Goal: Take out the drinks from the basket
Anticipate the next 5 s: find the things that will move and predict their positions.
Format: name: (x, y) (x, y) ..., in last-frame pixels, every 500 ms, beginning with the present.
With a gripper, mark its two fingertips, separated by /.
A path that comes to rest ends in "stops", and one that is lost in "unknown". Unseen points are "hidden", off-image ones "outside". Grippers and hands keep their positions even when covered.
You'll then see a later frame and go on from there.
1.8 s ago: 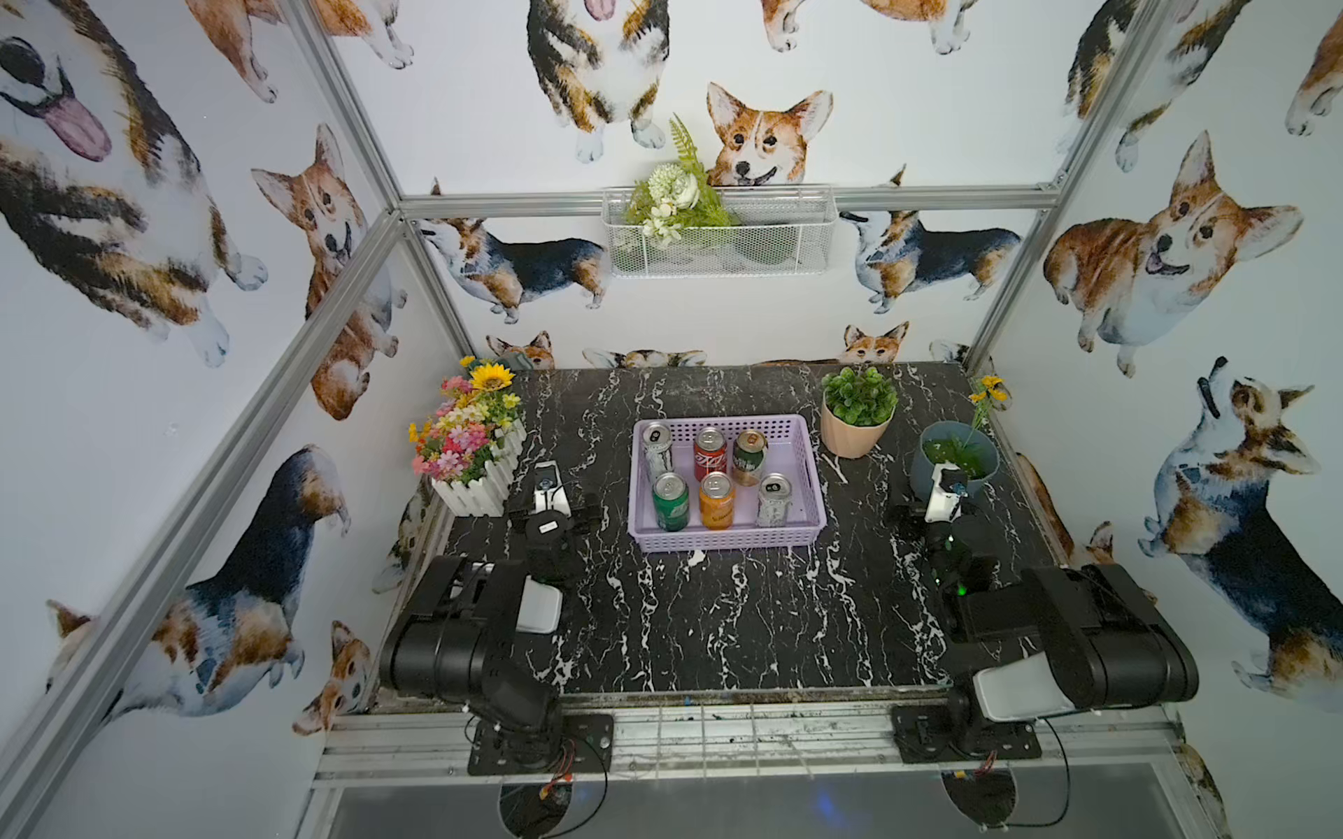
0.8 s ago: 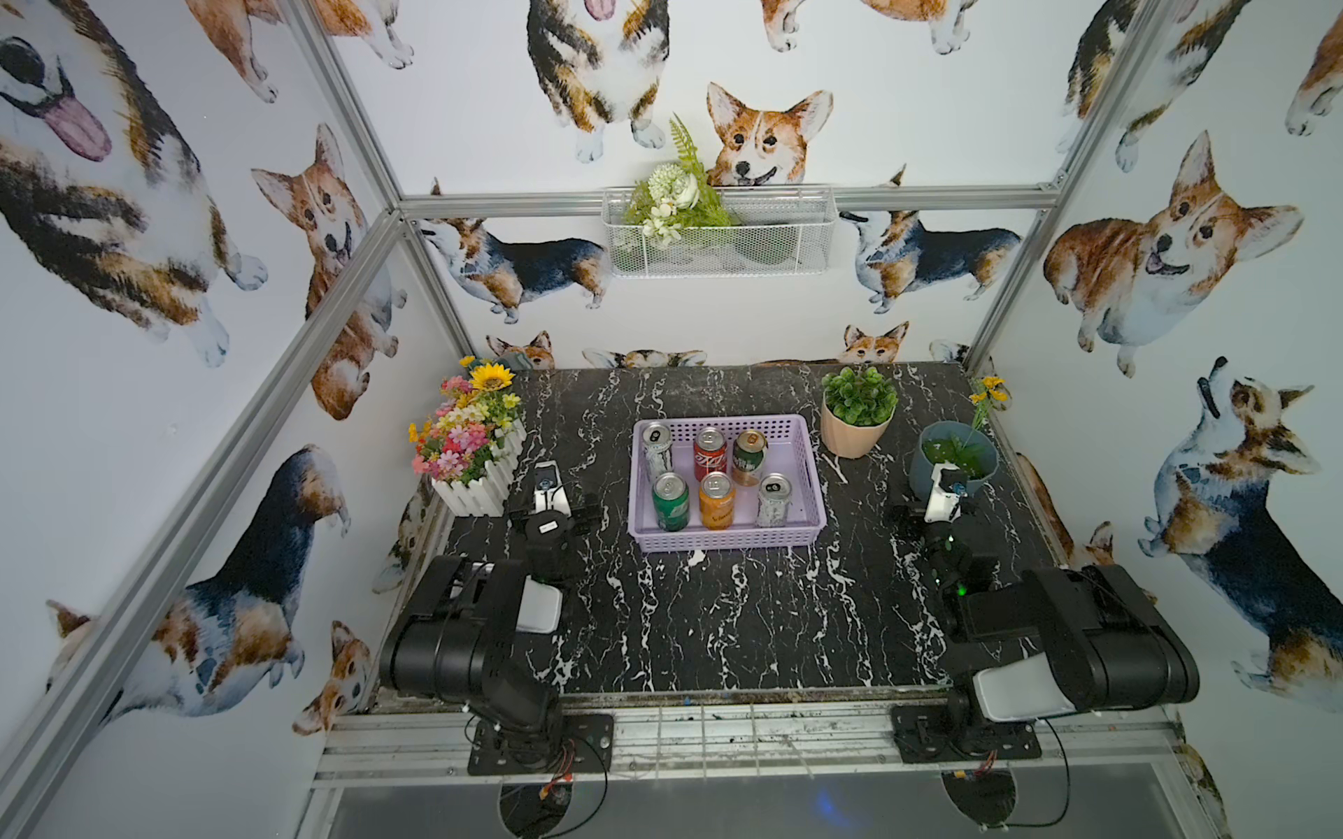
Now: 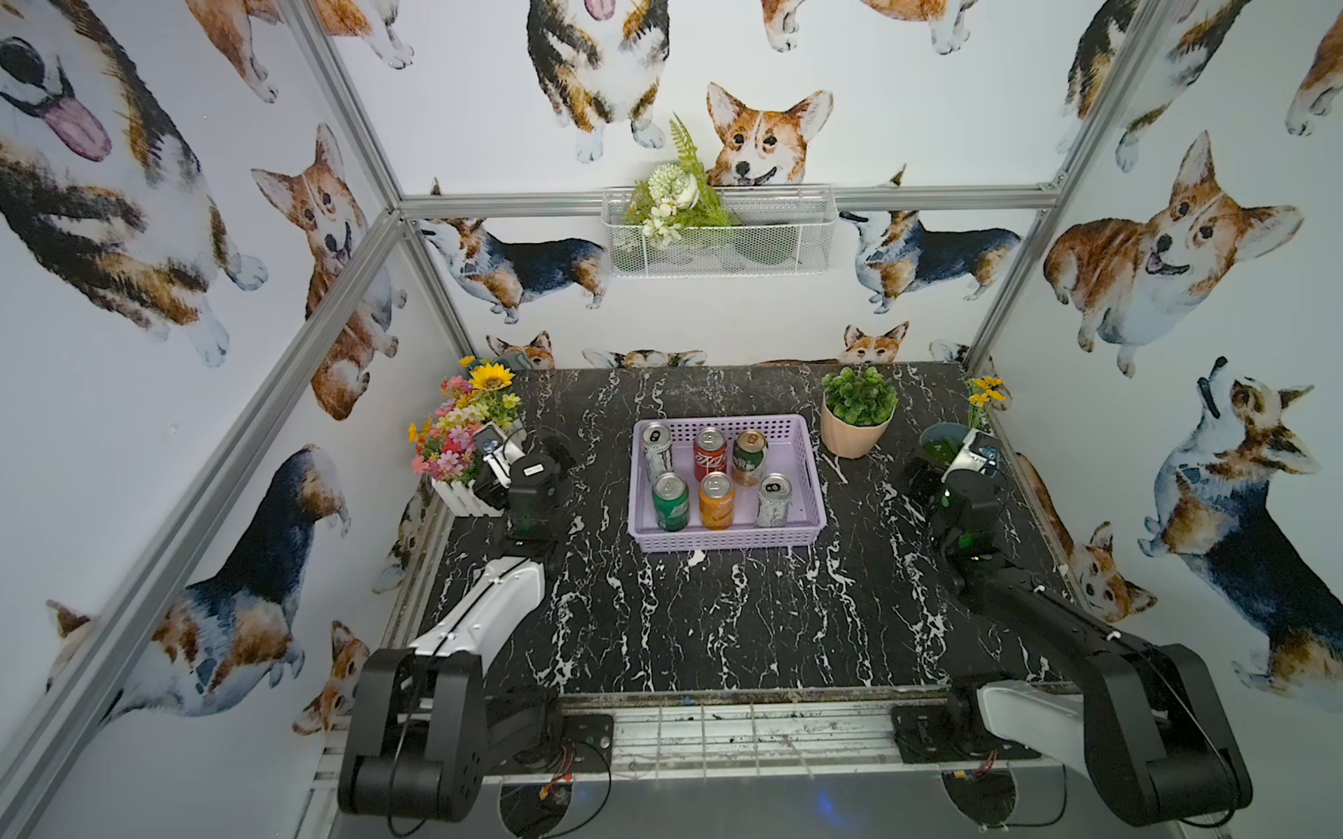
slim silver can: (772, 499) (772, 499) (772, 499) (772, 499) (772, 499) (771, 494) (826, 467) (864, 484) (865, 508) stops
robot's left gripper: (489, 466)/(535, 432) (505, 465)/(539, 425) (573, 460)/(617, 436) (588, 470)/(635, 451) (589, 475)/(637, 458) (601, 476)/(651, 462) (612, 468)/(665, 459) (619, 456)/(673, 448) (623, 456)/(676, 449) (629, 453)/(681, 447) (638, 438)/(682, 434)
robot's right gripper: (919, 445)/(970, 466) (876, 450)/(920, 469) (770, 474)/(816, 468) (758, 491)/(797, 483) (759, 500)/(787, 493) (761, 498)/(782, 492) (803, 431)/(829, 427) (866, 486)/(893, 489) (854, 496)/(889, 501) (854, 459)/(905, 470) (859, 453)/(910, 463)

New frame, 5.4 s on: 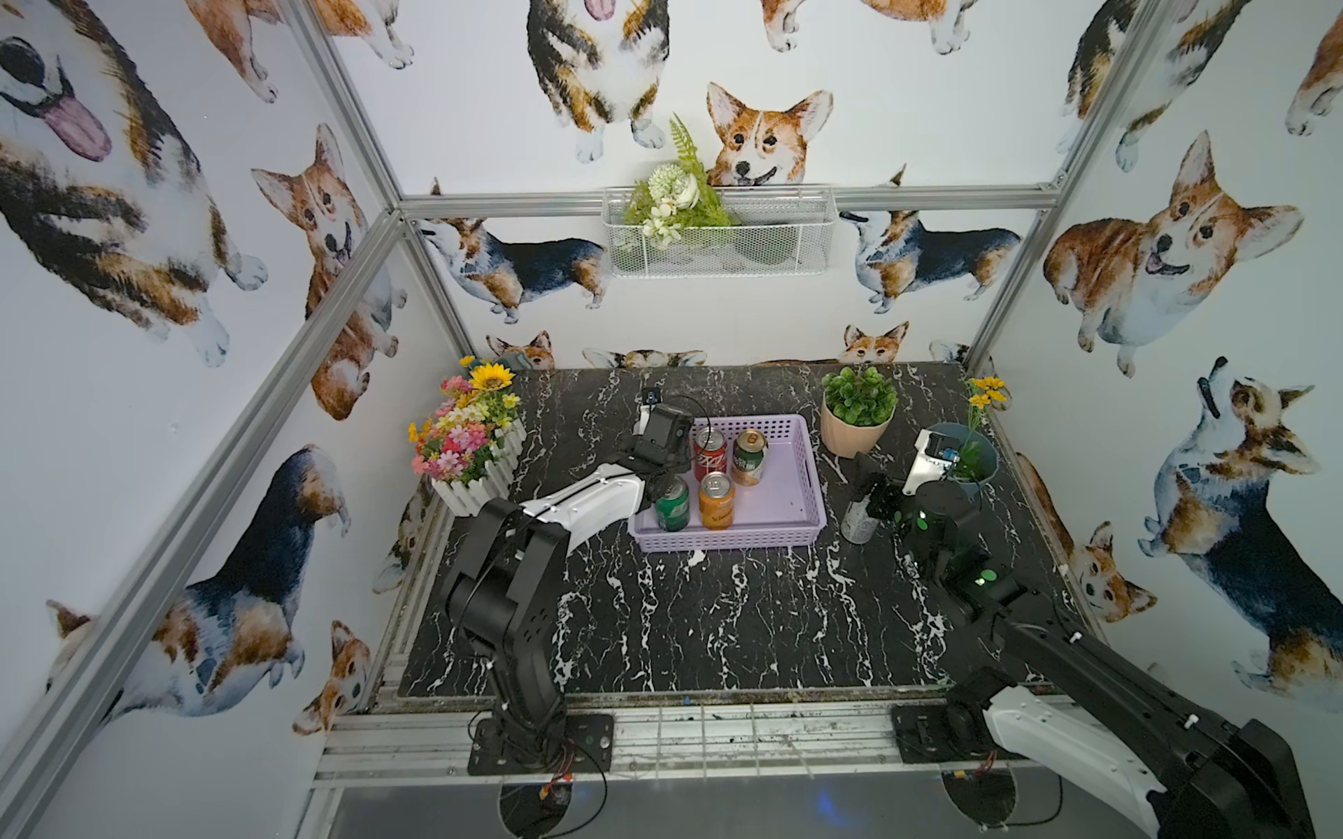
robot's left gripper: (641, 446)/(676, 442) (646, 442)/(676, 438) (645, 426)/(676, 422) (560, 429)/(594, 415) (542, 496)/(569, 478) (539, 496)/(567, 476) (532, 490)/(574, 455) (521, 490)/(565, 453) (524, 492)/(570, 457) stops
robot's right gripper: (859, 456)/(910, 466) (858, 460)/(910, 469) (855, 461)/(907, 470) (833, 462)/(880, 462) (773, 479)/(817, 468) (744, 486)/(790, 473) (730, 489)/(777, 475) (700, 494)/(742, 481) (691, 492)/(728, 482) (700, 503)/(732, 494) (692, 483)/(725, 475)

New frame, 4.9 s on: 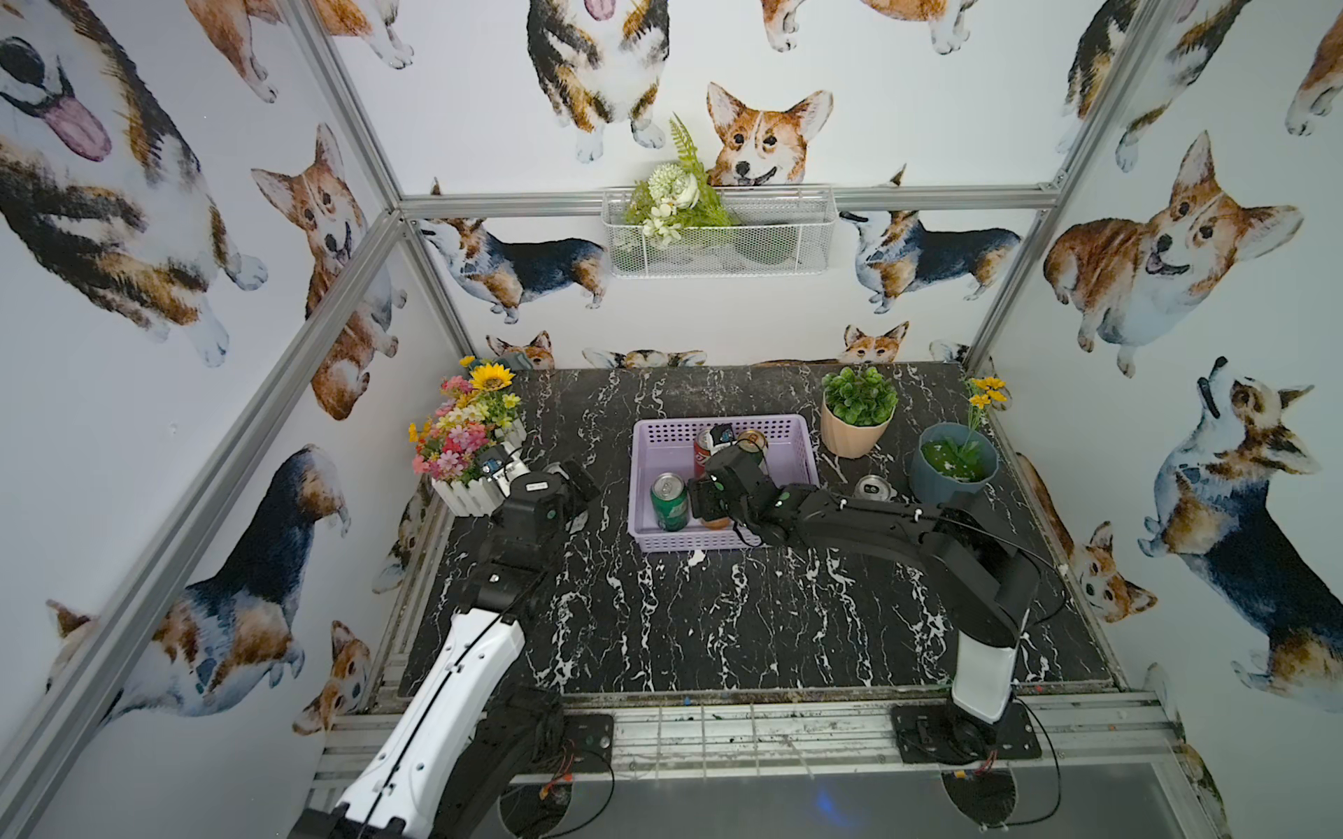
orange can: (716, 501) (716, 501) (713, 497) (682, 507) hidden hidden hidden (657, 598) stops
robot's left gripper: (528, 492)/(574, 459) (529, 490)/(576, 457) (530, 488)/(576, 455) (524, 462)/(572, 429) (514, 455)/(567, 423) (522, 460)/(575, 431) (522, 462)/(575, 434) (527, 465)/(579, 437) stops
robot's right gripper: (691, 485)/(727, 477) (695, 483)/(725, 476) (693, 479)/(723, 470) (676, 469)/(708, 454) (615, 583)/(641, 555) (629, 594)/(654, 567) (604, 566)/(650, 526) (646, 496)/(694, 474) (647, 496)/(688, 479) (657, 505)/(685, 492) (656, 493)/(682, 480)

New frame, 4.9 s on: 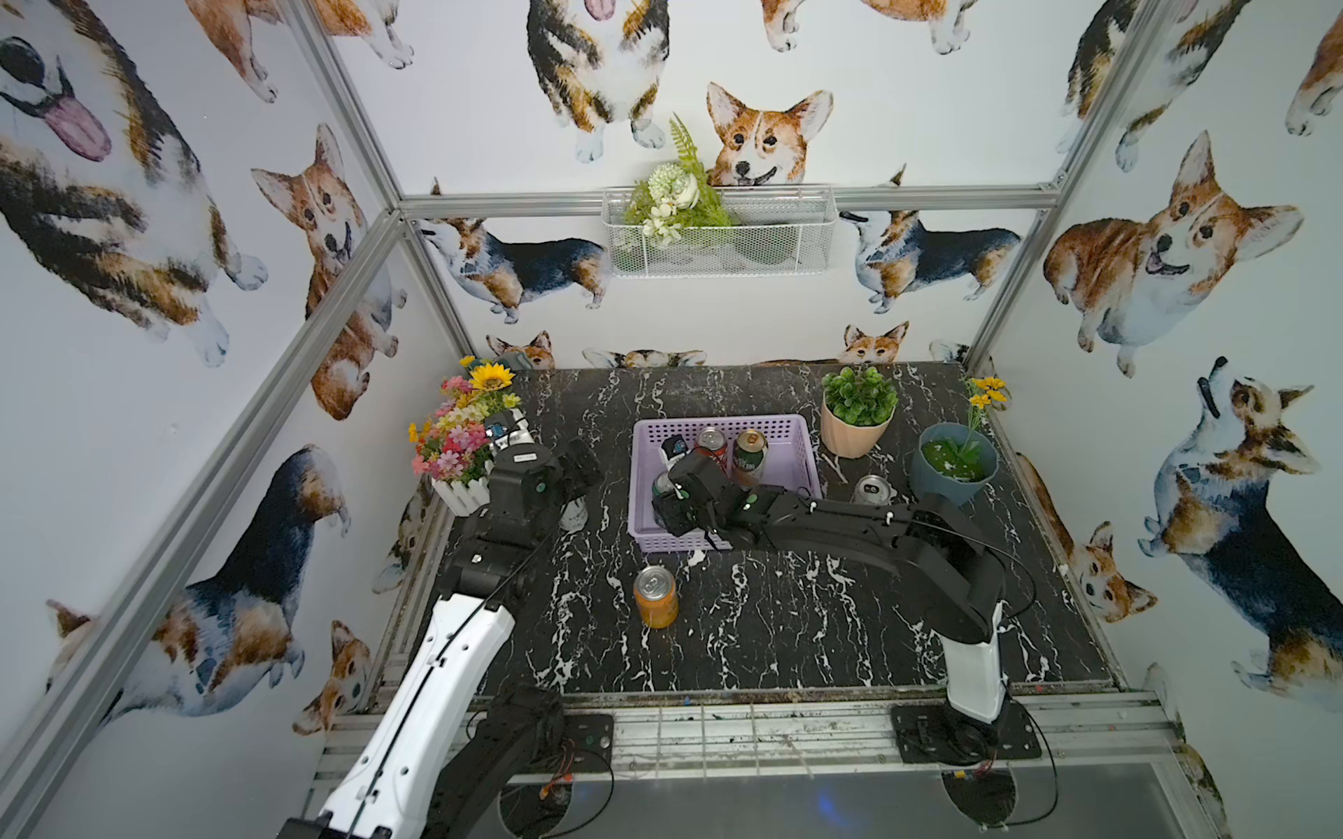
green can: (669, 501) (695, 472) (732, 583) (722, 589) stops
green and gold can: (749, 457) (749, 457) (749, 457) (749, 457) (749, 457) (749, 457) (749, 457) (751, 457) (759, 441) (785, 498) (803, 588)
robot's left gripper: (532, 466)/(584, 439) (537, 461)/(589, 435) (541, 462)/(593, 438) (541, 463)/(593, 438) (543, 463)/(595, 438) (546, 463)/(597, 438) (547, 460)/(599, 436) (549, 461)/(600, 438) (552, 462)/(603, 439) (585, 461)/(634, 444) (627, 465)/(677, 456)
robot's right gripper: (658, 499)/(683, 487) (686, 477)/(715, 462) (720, 590)/(746, 572) (697, 590)/(742, 562) (737, 467)/(784, 460) (734, 443)/(775, 438) (734, 449)/(771, 444) (736, 448)/(764, 444) (740, 425)/(770, 420) (777, 497)/(809, 487) (786, 584)/(816, 572)

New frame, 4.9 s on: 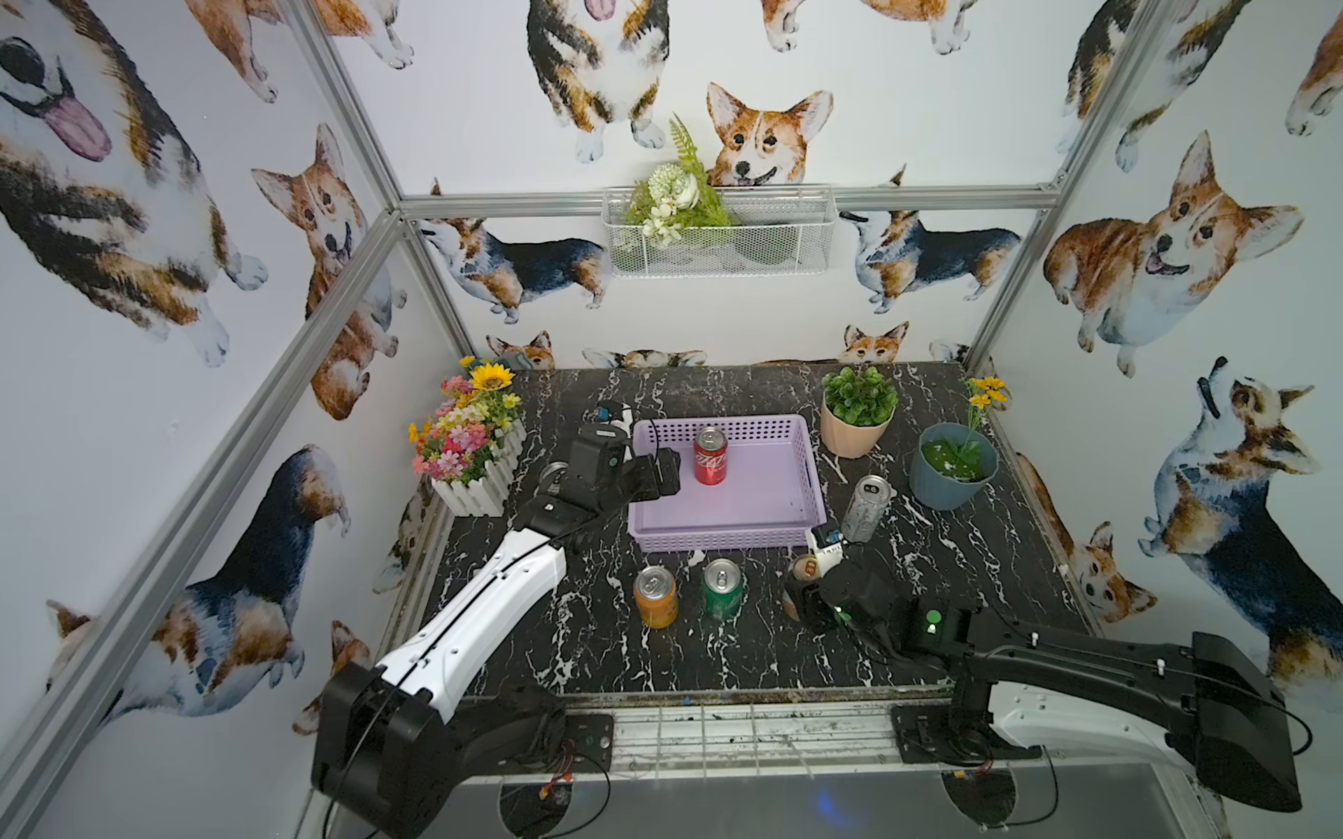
red cola can: (709, 455) (709, 455) (709, 455) (709, 455) (709, 455) hidden hidden hidden (598, 573) stops
robot's left gripper: (627, 465)/(677, 456) (653, 470)/(704, 467) (691, 442)/(739, 441) (695, 450)/(730, 449) (697, 449)/(729, 448) (669, 410)/(709, 406) (562, 519)/(605, 508) (575, 567)/(611, 553) (565, 566)/(616, 542) (539, 510)/(594, 481) (527, 486)/(585, 467)
robot's right gripper: (788, 584)/(819, 571) (775, 574)/(824, 559) (786, 550)/(836, 538) (791, 545)/(842, 533) (796, 545)/(847, 533) (800, 541)/(852, 530) (805, 538)/(855, 529) (808, 537)/(858, 527) (808, 539)/(858, 531) (812, 528)/(863, 519) (828, 495)/(883, 495)

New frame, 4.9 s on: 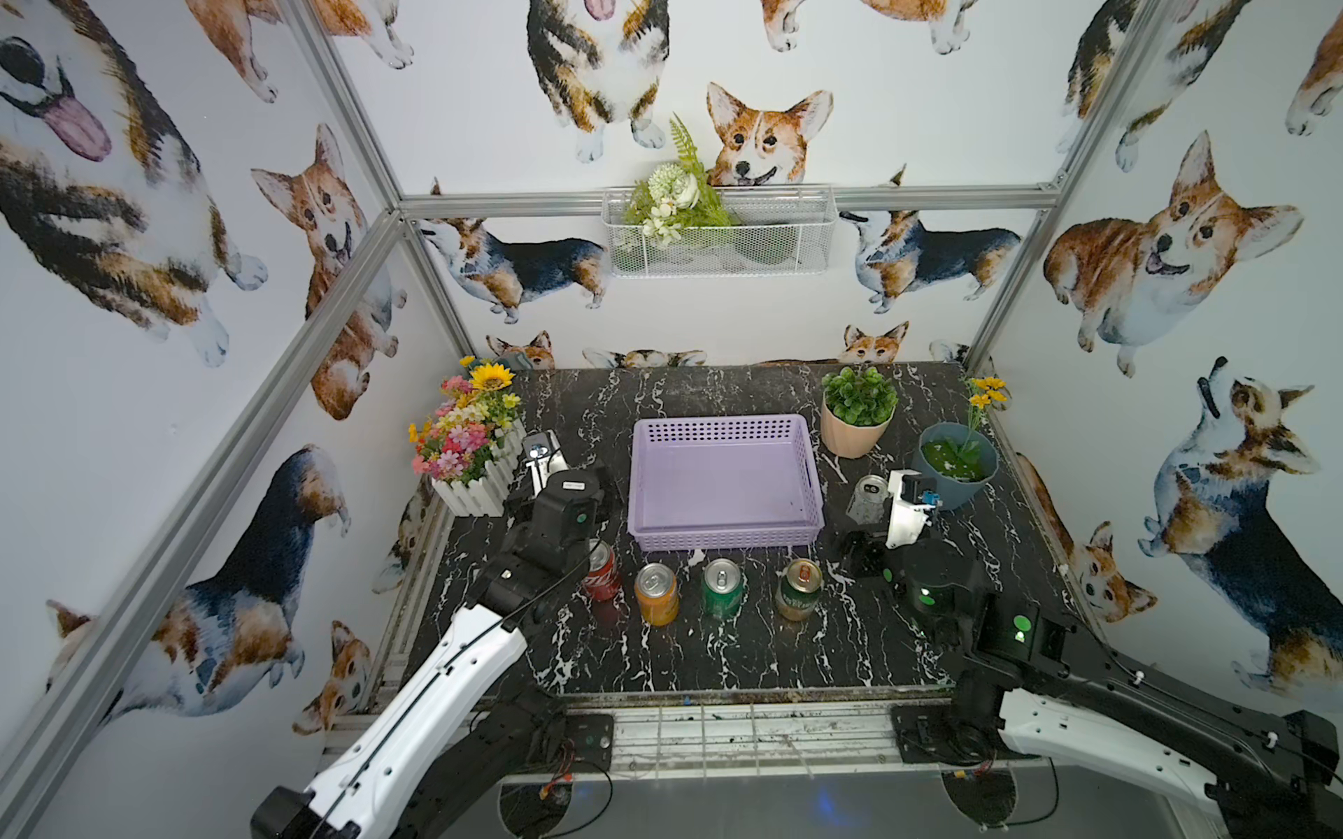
robot's left gripper: (538, 483)/(597, 464) (505, 493)/(563, 477) (506, 498)/(562, 484) (517, 503)/(570, 490) (523, 503)/(575, 492) (529, 494)/(582, 484) stops
robot's right gripper: (825, 505)/(880, 501) (832, 479)/(888, 481) (841, 482)/(898, 485) (840, 487)/(897, 489) (845, 498)/(902, 499) (852, 502)/(910, 500) (912, 500)/(972, 509) (905, 491)/(961, 499) stops

